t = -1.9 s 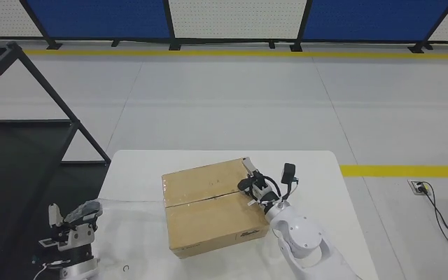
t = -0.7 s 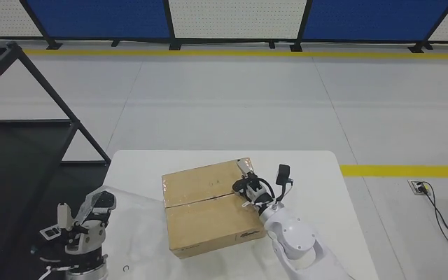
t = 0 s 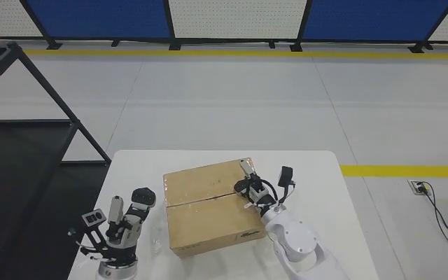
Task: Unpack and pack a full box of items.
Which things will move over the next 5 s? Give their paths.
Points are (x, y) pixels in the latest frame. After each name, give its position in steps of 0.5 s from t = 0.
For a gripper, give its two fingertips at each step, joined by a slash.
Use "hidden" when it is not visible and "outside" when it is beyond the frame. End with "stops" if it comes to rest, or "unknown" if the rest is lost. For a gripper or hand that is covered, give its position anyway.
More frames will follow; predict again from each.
clear packing tape strip: (158, 230) (158, 229) (158, 228) (159, 225) (157, 220) (145, 210) (136, 207) (128, 207) (125, 207) (135, 203) (146, 198)
robot's left gripper: (147, 189)/(114, 199) (133, 225)/(108, 211) (143, 235)/(128, 215) (162, 225)/(148, 201) (164, 210)/(143, 187) (138, 203)/(107, 190) (119, 199)/(82, 193) (102, 199)/(59, 200) (98, 198)/(51, 207) (114, 192)/(69, 204) (149, 186)/(120, 192)

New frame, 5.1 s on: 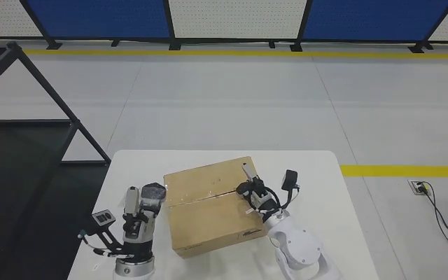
clear packing tape strip: (148, 197) (156, 192) (167, 186) (179, 180) (191, 182) (203, 191) (212, 197) stops
robot's left gripper: (156, 185)/(130, 190) (179, 183)/(168, 183) (189, 179)/(182, 176) (202, 176)/(204, 171) (213, 174)/(222, 168) (222, 173)/(237, 166) (227, 173)/(244, 167) (185, 185)/(183, 180) (154, 203)/(153, 184) (163, 206)/(161, 179) (173, 200)/(171, 166)
robot's right gripper: (245, 164)/(243, 186) (247, 164)/(244, 187) (259, 158)/(252, 181) (262, 159)/(255, 184) (262, 160)/(254, 185) (261, 161)/(254, 186) (262, 162)/(254, 187) (263, 162)/(255, 187) (263, 162)/(256, 188) (261, 166)/(255, 191) (259, 165)/(253, 190)

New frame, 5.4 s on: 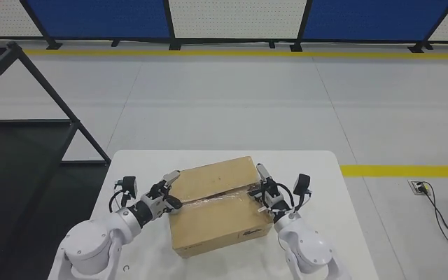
robot's left gripper: (177, 202)/(178, 170) (177, 205)/(181, 173) (177, 208)/(179, 176) (177, 208)/(179, 176) (177, 208)/(179, 176) (177, 208)/(179, 176) (177, 208)/(179, 176) (177, 208)/(179, 176) (177, 208)/(179, 176) (165, 198)/(155, 167) (137, 197)/(109, 170)
robot's right gripper: (259, 164)/(254, 190) (263, 162)/(257, 188) (280, 156)/(270, 181) (258, 157)/(256, 181) (237, 173)/(237, 173) (210, 188)/(210, 189) (224, 189)/(224, 189) (251, 184)/(251, 184) (269, 179)/(269, 180) (242, 177)/(242, 177) (228, 181)/(228, 181)

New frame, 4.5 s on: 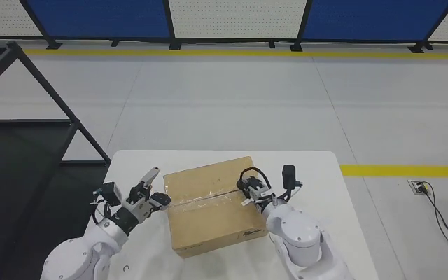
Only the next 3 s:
robot's left gripper: (165, 198)/(155, 167) (137, 197)/(109, 170) (122, 197)/(86, 175) stops
robot's right gripper: (242, 177)/(242, 177) (228, 181)/(228, 181) (178, 197)/(178, 198) (179, 202)/(179, 202) (205, 194)/(205, 195) (235, 183)/(235, 183) (263, 177)/(264, 178)

